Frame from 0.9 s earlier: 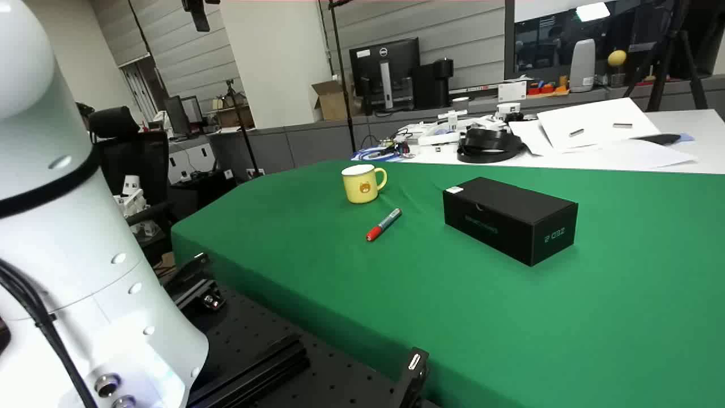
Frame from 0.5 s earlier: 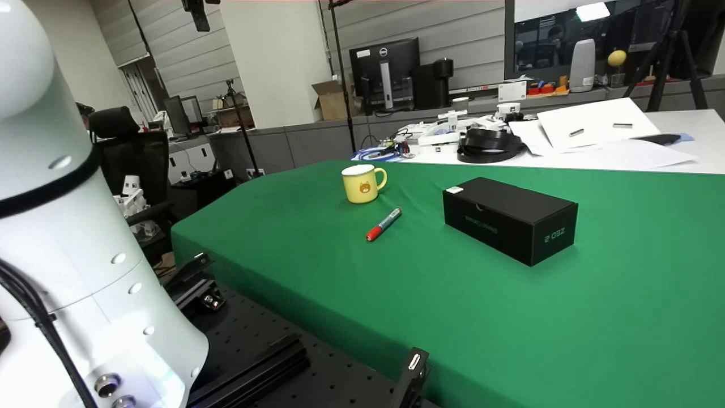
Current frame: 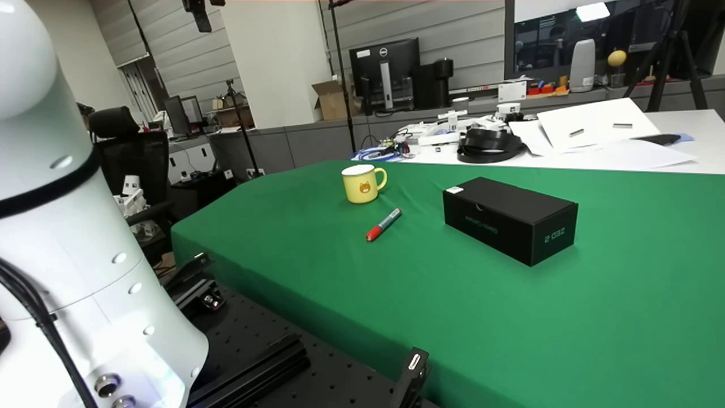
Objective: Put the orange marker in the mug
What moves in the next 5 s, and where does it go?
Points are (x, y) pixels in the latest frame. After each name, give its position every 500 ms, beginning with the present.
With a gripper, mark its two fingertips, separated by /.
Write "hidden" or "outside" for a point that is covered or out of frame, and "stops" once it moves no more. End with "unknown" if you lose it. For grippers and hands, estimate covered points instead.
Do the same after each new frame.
orange-capped marker: (384, 224) (384, 224) (384, 224) (384, 224) (384, 224) (384, 224) (384, 224) (384, 224) (386, 224) (390, 224) (397, 216)
gripper: (220, 6)/(207, 30) (289, 34)/(260, 49) (352, 97)/(321, 102) (379, 145)/(348, 147) (380, 149)/(350, 150) (381, 192)/(350, 190) (390, 220)/(358, 216) (395, 227)/(366, 222) (386, 232)/(374, 230) (383, 233)/(376, 232) (392, 220)/(386, 219)

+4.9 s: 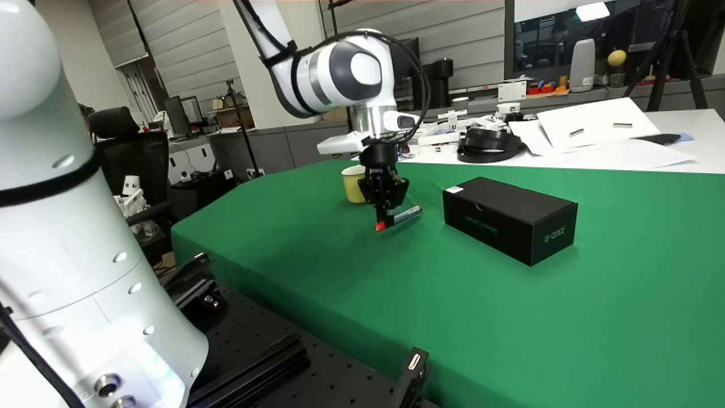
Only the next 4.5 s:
orange-capped marker: (399, 219) (388, 202) (370, 190) (370, 188) (371, 173) (370, 143) (356, 132) (348, 139) (355, 153) (356, 171)
gripper: (390, 224)/(384, 223) (377, 203)/(372, 203) (358, 187)/(355, 186) (357, 186)/(353, 185) (360, 173)/(356, 172) (362, 137)/(359, 136) (344, 124)/(341, 123) (338, 132)/(335, 130) (348, 148)/(345, 146) (356, 153)/(351, 148)

